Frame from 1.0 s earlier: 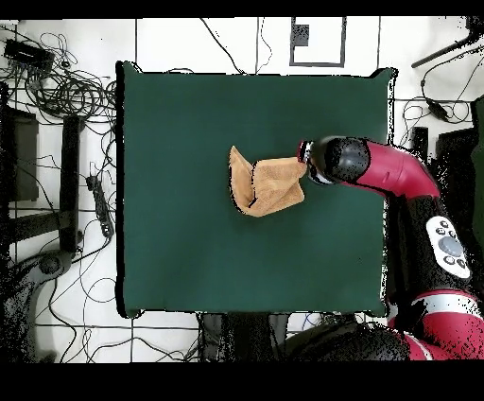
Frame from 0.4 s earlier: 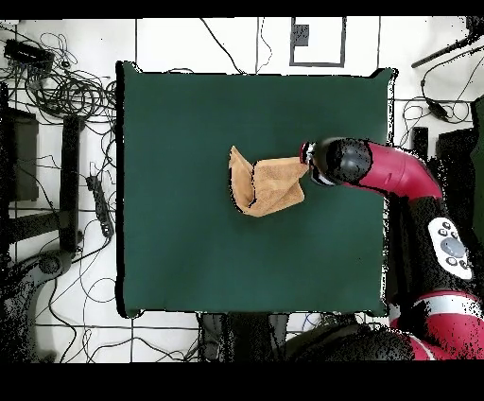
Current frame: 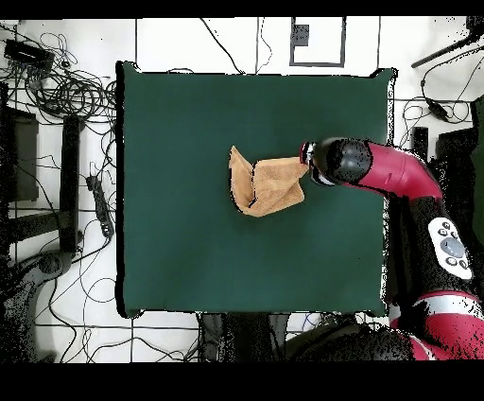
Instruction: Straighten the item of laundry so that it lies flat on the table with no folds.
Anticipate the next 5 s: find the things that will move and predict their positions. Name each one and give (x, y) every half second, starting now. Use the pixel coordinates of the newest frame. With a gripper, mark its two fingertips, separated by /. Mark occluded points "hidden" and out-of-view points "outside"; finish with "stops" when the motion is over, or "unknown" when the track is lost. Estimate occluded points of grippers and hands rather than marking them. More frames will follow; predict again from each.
gripper: (317, 155)/(317, 155) (314, 157)/(314, 157) (304, 156)/(304, 156) (293, 154)/(293, 154) (275, 153)/(275, 153) (268, 154)/(270, 154) (261, 153)/(278, 155) (258, 156)/(275, 158) (251, 154)/(268, 156) (234, 155)/(251, 157) (236, 169)/(252, 170)

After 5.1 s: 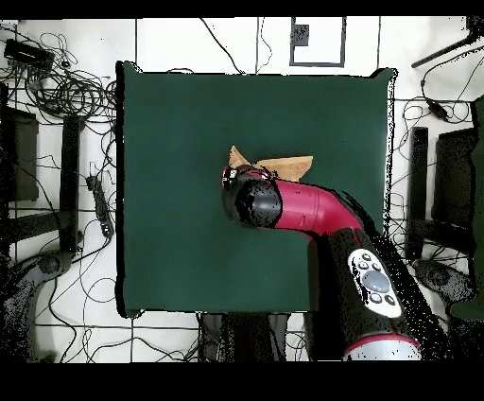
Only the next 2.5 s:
gripper: (239, 172)/(255, 173) (264, 188)/(279, 190) (254, 192)/(269, 193) (246, 197)/(260, 198) (250, 200)/(264, 201) (252, 202)/(266, 203)

